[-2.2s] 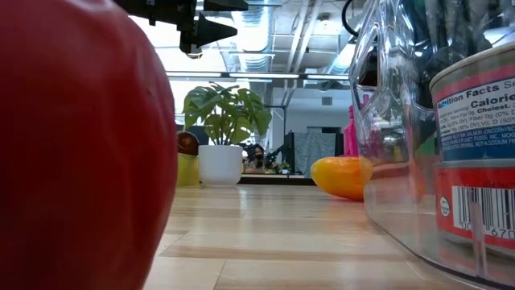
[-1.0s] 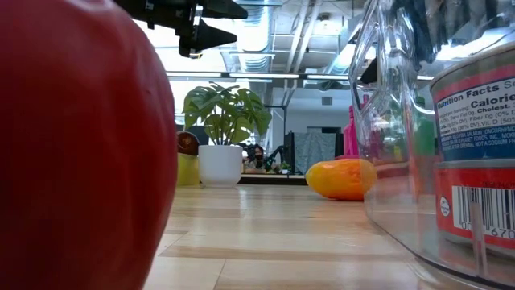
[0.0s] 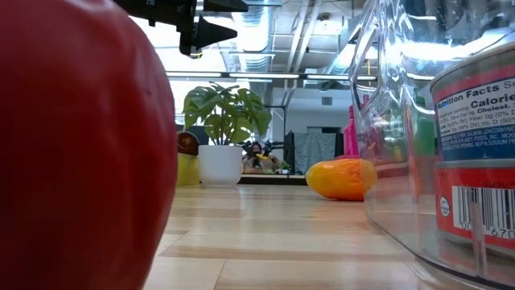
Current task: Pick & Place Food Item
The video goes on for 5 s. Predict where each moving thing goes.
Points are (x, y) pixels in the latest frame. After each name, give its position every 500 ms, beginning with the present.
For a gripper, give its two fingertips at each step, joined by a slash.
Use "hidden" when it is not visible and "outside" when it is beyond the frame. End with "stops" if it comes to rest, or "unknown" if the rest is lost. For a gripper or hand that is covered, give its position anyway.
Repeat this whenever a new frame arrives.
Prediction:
orange mango: (344, 179) (344, 179) (344, 179) (344, 179) (344, 179) (345, 178) (346, 178) (339, 143) (286, 109) (219, 102) (159, 101)
robot's left gripper: (239, 30)/(249, 7) (259, 75)/(266, 54) (273, 117)/(282, 102) (303, 146)/(314, 142) (329, 167)/(340, 167) (325, 175)/(336, 176) (327, 174)/(335, 175) (330, 147)/(338, 144) (279, 95)/(283, 83) (186, 95)/(190, 83) (136, 78)/(147, 75)
robot's right gripper: (395, 15)/(395, 15) (411, 2)/(411, 2) stops

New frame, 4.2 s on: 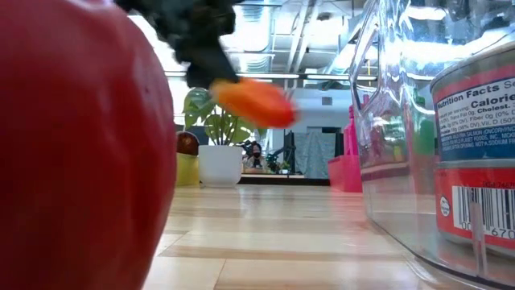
orange mango: (254, 102) (195, 101) (159, 101) hidden hidden hidden hidden hidden hidden hidden hidden
robot's left gripper: (239, 93)/(242, 80) (159, 90)/(166, 80) (136, 67)/(149, 67) (124, 94)/(135, 100) (144, 101)/(153, 106) (136, 120)/(141, 126) (138, 128)/(142, 135) (133, 129)/(136, 137) (129, 121)/(133, 132) (141, 89)/(149, 91) (181, 41)/(182, 24)

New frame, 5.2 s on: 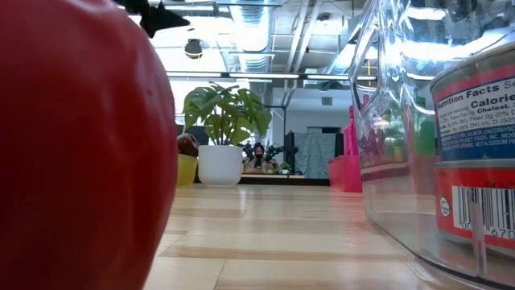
robot's left gripper: (190, 21)/outside outside (214, 20)/outside (238, 16)/outside (242, 1)/outside outside outside outside outside outside outside
robot's right gripper: (411, 3)/(411, 3) (411, 3)/(411, 3) (411, 3)/(411, 3) (411, 3)/(411, 3) (411, 2)/(411, 2) (409, 9)/(409, 9) (389, 15)/(389, 15) (389, 11)/(389, 11) (388, 10)/(388, 10) (387, 3)/(387, 3) (387, 3)/(387, 3)

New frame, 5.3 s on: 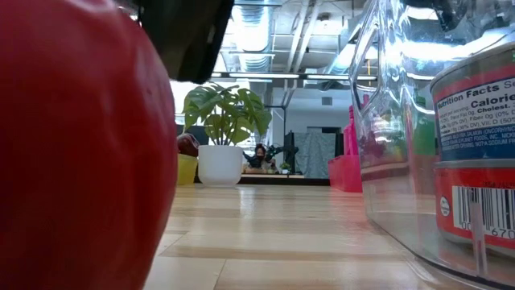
red apple: (68, 149) (68, 149) (68, 149) (68, 149) (78, 151) (160, 62) (192, 10) (160, 35) (139, 80) (113, 112) (105, 132)
robot's left gripper: outside (245, 31)/outside (212, 116)/outside (215, 187)/outside (174, 181)/outside (243, 51)/outside (207, 18)/outside (161, 32)/(179, 25) (130, 74)/(154, 80) (90, 110)/(116, 120) (90, 128)/(118, 131)
robot's right gripper: (388, 2)/(388, 2) outside outside outside outside outside outside (386, 4)/(386, 4) (357, 32)/(357, 32) (347, 44)/(347, 44) (347, 44)/(347, 44)

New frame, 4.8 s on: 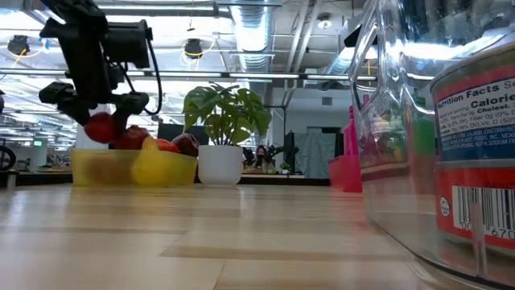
red apple: (101, 128) (109, 138) (113, 139) (112, 141) stops
dark red pomegranate: (134, 143) (142, 152) (151, 153) stops
yellow pear: (150, 164) (155, 165) (167, 165) stops
robot's left gripper: (89, 122)/(117, 127) (95, 135)/(123, 137) (97, 138)/(130, 138) (103, 138)/(137, 135) (107, 128)/(139, 125) (129, 108)/(155, 99) (182, 25)/outside (185, 20)/(185, 2) (197, 27)/(189, 0) (156, 12)/outside (138, 5)/outside

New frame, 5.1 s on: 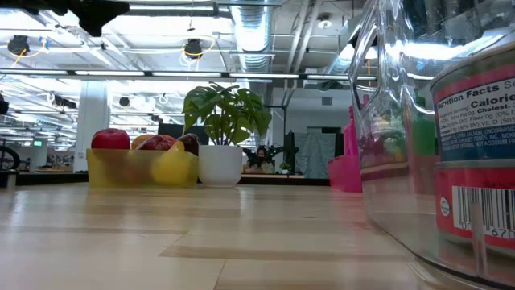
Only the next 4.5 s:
robot's left gripper: (133, 3)/outside outside (120, 10)/outside (140, 53)/(118, 30) (143, 70)/(130, 52) stops
robot's right gripper: (354, 45)/(354, 45) (354, 45)/(354, 45) (354, 45)/(354, 45) (354, 45)/(354, 45) (354, 45)/(354, 45) (354, 45)/(354, 45) (333, 37)/(333, 37) (348, 27)/(348, 27) outside outside

